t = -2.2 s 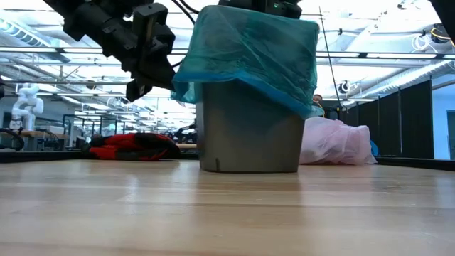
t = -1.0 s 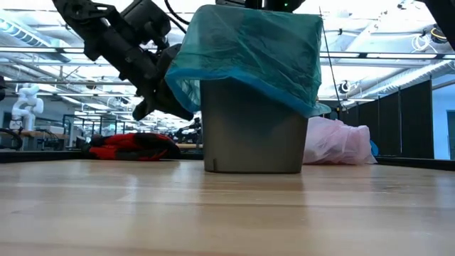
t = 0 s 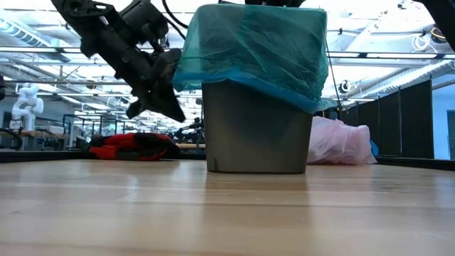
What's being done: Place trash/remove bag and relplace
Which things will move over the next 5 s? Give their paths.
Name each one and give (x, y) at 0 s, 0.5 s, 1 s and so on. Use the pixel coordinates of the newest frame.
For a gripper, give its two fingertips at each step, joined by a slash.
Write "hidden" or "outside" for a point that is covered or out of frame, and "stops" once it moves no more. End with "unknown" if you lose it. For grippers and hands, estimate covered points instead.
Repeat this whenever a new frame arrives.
robot's left gripper: (189, 116)/(189, 116) (182, 71)/(182, 71) (193, 81)/(196, 69) (202, 91)/(205, 75) (204, 100)/(205, 97) (205, 108)/(205, 108) (202, 114)/(202, 114) (203, 95)/(203, 95) (195, 97)/(197, 85) (189, 88)/(189, 72) (200, 94)/(201, 84)
robot's right gripper: (248, 126)/(248, 126) (247, 124)/(247, 124) (247, 124)/(247, 124) (246, 124)/(246, 124) (245, 123)/(245, 123) (248, 133)/(248, 133) (247, 119)/(247, 119) (248, 114)/(248, 114) stops

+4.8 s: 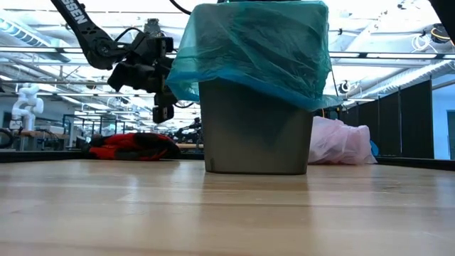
teal trash bag: (253, 50) (253, 51) (253, 53) (253, 54) (252, 54) (252, 53) (252, 53) (253, 54) (257, 54) (261, 52) (266, 49)
robot's left gripper: (196, 91)/(196, 76) (203, 91)/(203, 90) (196, 107)/(196, 106) (196, 109)/(196, 109) stops
robot's right gripper: (249, 114)/(249, 114) (248, 114)/(248, 114) (249, 129)/(249, 129) (249, 118)/(249, 118) (239, 83)/(239, 83) (229, 40)/(229, 40) (238, 26)/(238, 26) (241, 75)/(241, 75) (255, 120)/(255, 120) (252, 139)/(252, 139) (256, 123)/(256, 123)

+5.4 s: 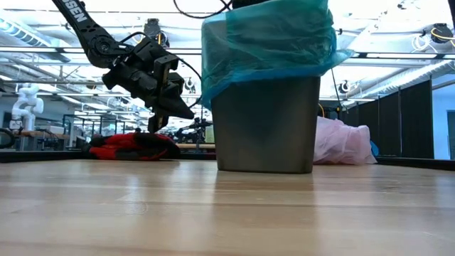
gray trash bin: (267, 89) (268, 90) (269, 90) (266, 91) (262, 91) (261, 91) (261, 91) (261, 91) (260, 91) (257, 90) (255, 90)
teal trash bag: (269, 47) (270, 51) (270, 53) (268, 54) (264, 54) (262, 54) (262, 54) (263, 54) (264, 52) (260, 51) (259, 48)
robot's left gripper: (195, 112)/(195, 112) (195, 113)/(195, 113) (195, 113)/(195, 113) (195, 113)/(195, 113) (195, 113)/(195, 113) (201, 86)/(201, 86) (205, 22)/(205, 22) (228, 13)/(228, 13) (232, 25)/(232, 25) (230, 35)/(230, 35) (228, 40)/(228, 40)
robot's right gripper: (255, 100)/(255, 100) (247, 107)/(247, 107) (239, 85)/(239, 85) (225, 65)/(225, 65) (246, 6)/(249, 10) (279, 11)/(289, 17) (301, 43)/(310, 45) (309, 48)/(312, 49) (322, 68)/(322, 68) (320, 79)/(320, 79) (327, 79)/(327, 79)

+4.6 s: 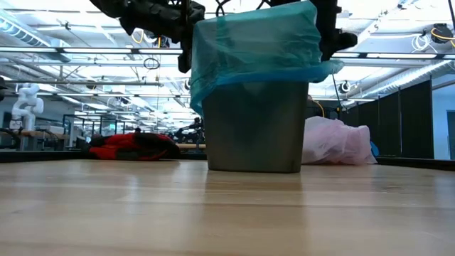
gray trash bin: (256, 90) (255, 90) (253, 90) (251, 90) (248, 91) (246, 90) (245, 90) (245, 90) (247, 90) (250, 91) (251, 91)
teal trash bag: (259, 50) (259, 47) (257, 47) (255, 49) (251, 62) (250, 59) (249, 58) (249, 60) (251, 65) (254, 72) (255, 68)
robot's left gripper: (229, 38)/(229, 38) (228, 40)/(228, 40) (228, 40)/(228, 40) (227, 43)/(227, 43) (227, 43)/(227, 43) (227, 45)/(227, 45) (224, 48)/(224, 48) (171, 40)/(171, 40) (182, 71)/(182, 71) (195, 102)/(195, 102) (196, 109)/(196, 109)
robot's right gripper: (316, 81)/(316, 81) (327, 78)/(328, 79) (331, 49)/(342, 53) (323, 19)/(323, 19) (302, 81)/(302, 81) (295, 23)/(295, 23) (311, 67)/(311, 67) (304, 63)/(304, 63) (300, 60)/(300, 60) (302, 83)/(302, 83) (302, 72)/(302, 72)

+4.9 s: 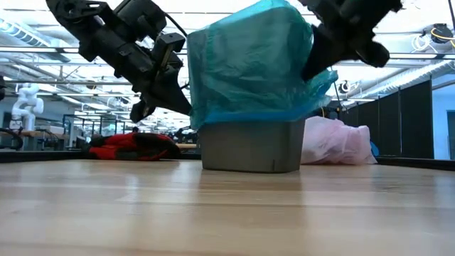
teal trash bag: (255, 68) (255, 68) (258, 69) (259, 76) (259, 75) (259, 76) (258, 77) (257, 78) (257, 78) (258, 79) (261, 79)
robot's left gripper: (196, 108)/(196, 108) (196, 109)/(196, 109) (198, 108)/(198, 108) (199, 119)/(199, 119) (199, 111)/(199, 111) (195, 112)/(195, 112) (167, 92)/(167, 92) (167, 78)/(167, 78) stops
robot's right gripper: (304, 80)/(304, 80) (337, 65)/(337, 65) (313, 28)/(313, 28) (310, 70)/(310, 70) (313, 56)/(313, 56) (302, 73)/(302, 73) (307, 133)/(307, 133) outside (254, 22)/(254, 22) (249, 69)/(249, 69) (255, 104)/(255, 104)

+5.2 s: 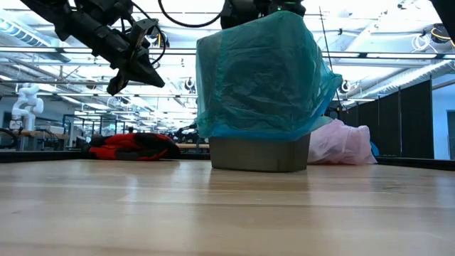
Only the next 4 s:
gray trash bin: (259, 93) (260, 92) (260, 92) (267, 90) (271, 90) (271, 90) (253, 93) (236, 96) (233, 95)
teal trash bag: (262, 80) (263, 77) (263, 77) (270, 76) (274, 75) (274, 75) (256, 78) (238, 81) (235, 80)
robot's right gripper: (255, 112)/(255, 112) (250, 103)/(250, 103) (260, 54)/(260, 54) (297, 73)/(297, 73) (282, 38)/(282, 38) (348, 40)/(348, 40) (324, 73)/(324, 73) (302, 74)/(302, 74) (263, 94)/(263, 94)

